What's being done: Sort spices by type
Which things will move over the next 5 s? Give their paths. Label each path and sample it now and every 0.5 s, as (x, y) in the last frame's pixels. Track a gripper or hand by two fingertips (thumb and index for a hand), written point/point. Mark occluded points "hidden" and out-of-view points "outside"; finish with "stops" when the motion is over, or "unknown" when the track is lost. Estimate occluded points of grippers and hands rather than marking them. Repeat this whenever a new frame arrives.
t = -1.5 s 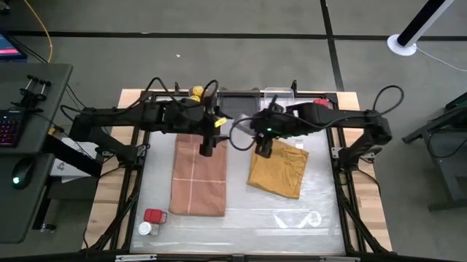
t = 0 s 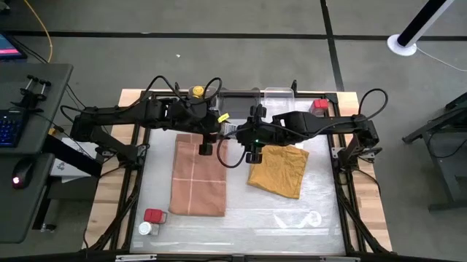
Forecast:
white-capped spice jar: (230, 131) (217, 119) (205, 106) (211, 106) (225, 110) (226, 116) (228, 122) (226, 130) (225, 127) stops
robot's left gripper: (230, 124)/(229, 133) (211, 110)/(212, 119) (202, 107)/(201, 113) (215, 107)/(212, 111) (224, 113)/(222, 117) (225, 117)/(224, 121) (227, 125)/(225, 130) (222, 125)/(222, 132) stops
robot's right gripper: (241, 140)/(242, 128) (248, 135)/(255, 115) (225, 121)/(232, 105) (224, 110)/(229, 96) (224, 113)/(229, 101) (225, 115)/(227, 108) (225, 129)/(228, 116) (228, 138)/(231, 125) stops

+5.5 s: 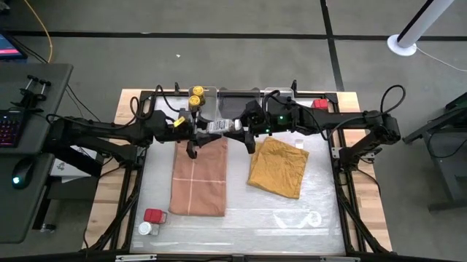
white-capped spice jar: (224, 126) (239, 123) (271, 107) (286, 95) stops
robot's left gripper: (221, 124)/(221, 132) (218, 122)/(219, 138) (201, 117)/(205, 129) (203, 121)/(208, 133) (203, 112)/(207, 123) (202, 109)/(206, 120) (201, 108)/(206, 118) (199, 118)/(204, 129) (181, 161)/(181, 167) (170, 200)/(170, 200) (146, 232)/(146, 232)
robot's right gripper: (224, 136)/(225, 127) (236, 133)/(238, 124) (275, 110)/(283, 106) (284, 97)/(293, 97) (282, 100)/(290, 100) (282, 99)/(291, 99) (283, 95)/(294, 95) (284, 74)/(295, 71) (273, 99)/(282, 95) (278, 147)/(278, 146) (273, 166)/(273, 166)

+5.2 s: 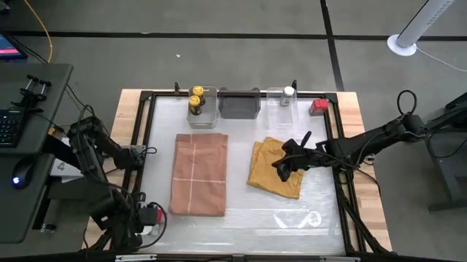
white-capped spice jar: (148, 229) (148, 229) (148, 229) (149, 230) (165, 230) hidden hidden (212, 214) (210, 216) (210, 216) hidden
robot's left gripper: (142, 227)/(142, 227) (142, 226)/(142, 226) (143, 228)/(143, 228) (144, 229)/(144, 229) (166, 225)/(166, 225) (193, 209)/(193, 209) (211, 215)/(211, 215) (233, 203)/(233, 203) (206, 205)/(205, 207) (210, 204)/(210, 221) (210, 208)/(213, 227)

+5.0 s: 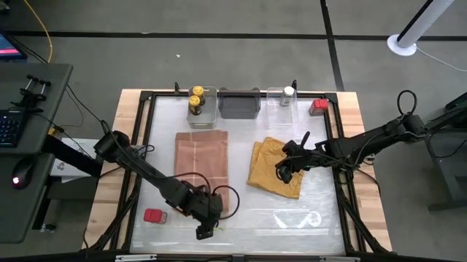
white-capped spice jar: hidden hidden (220, 175) (235, 140) (250, 109) (269, 106) (281, 107) (280, 108) (279, 110) stops
hand on the left: outside outside outside outside outside outside (261, 261)/(260, 252) (258, 259)/(255, 246) (255, 259)/(253, 246) (254, 260)/(251, 248) (252, 260)/(249, 249)
robot's left gripper: (210, 208)/(213, 227) (210, 208)/(212, 223) (215, 186)/(217, 196) (233, 128)/(233, 137) (248, 101)/(249, 109) (274, 98)/(276, 105) (276, 103)/(277, 110) (271, 101)/(273, 111) (271, 100)/(272, 109) (277, 102)/(278, 111) (271, 103)/(273, 112)
robot's right gripper: (276, 166)/(276, 166) (276, 166)/(276, 166) (265, 167)/(265, 167) (258, 137)/(260, 131) (267, 124)/(276, 112) (282, 106)/(295, 99) (281, 107)/(294, 100) (281, 106)/(295, 100) (291, 98)/(306, 97) stops

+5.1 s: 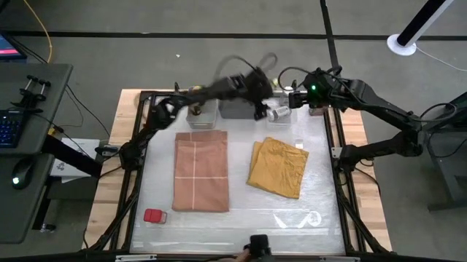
white-capped spice jar: (279, 114) (279, 114) (279, 114) (279, 114) (279, 111) (276, 102) (267, 88) (273, 88) (276, 93) stops
robot's left gripper: (268, 97)/(269, 106) (234, 75)/(235, 82) (221, 76)/(220, 85) (215, 78)/(214, 87) stops
robot's right gripper: (292, 99)/(306, 98) (278, 105)/(286, 96) (278, 117)/(278, 105) (278, 123)/(276, 111) (274, 122)/(273, 114) (270, 106)/(269, 98) (258, 93)/(261, 88) (263, 87)/(268, 82) (269, 84)/(277, 83) (274, 88)/(282, 89) (274, 88)/(282, 90)

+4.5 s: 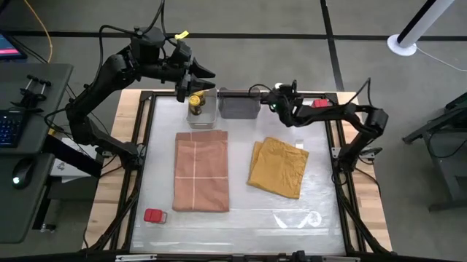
robot's left gripper: (214, 76)/(215, 85) (214, 76)/(214, 85) (214, 76)/(214, 85) (214, 76)/(214, 85) (214, 77)/(214, 86) (224, 121)/(222, 130) (188, 192)/(187, 202) (153, 212)/(148, 223) (146, 219)/(146, 221) (151, 221)/(151, 221) (153, 222)/(153, 222)
robot's right gripper: (274, 88)/(282, 89) (274, 88)/(282, 90) (272, 89)/(283, 90) (272, 86)/(284, 86) (281, 71)/(293, 69) (262, 108)/(268, 101) (258, 128)/(262, 119) (256, 149)/(260, 141) (257, 150)/(262, 143) stops

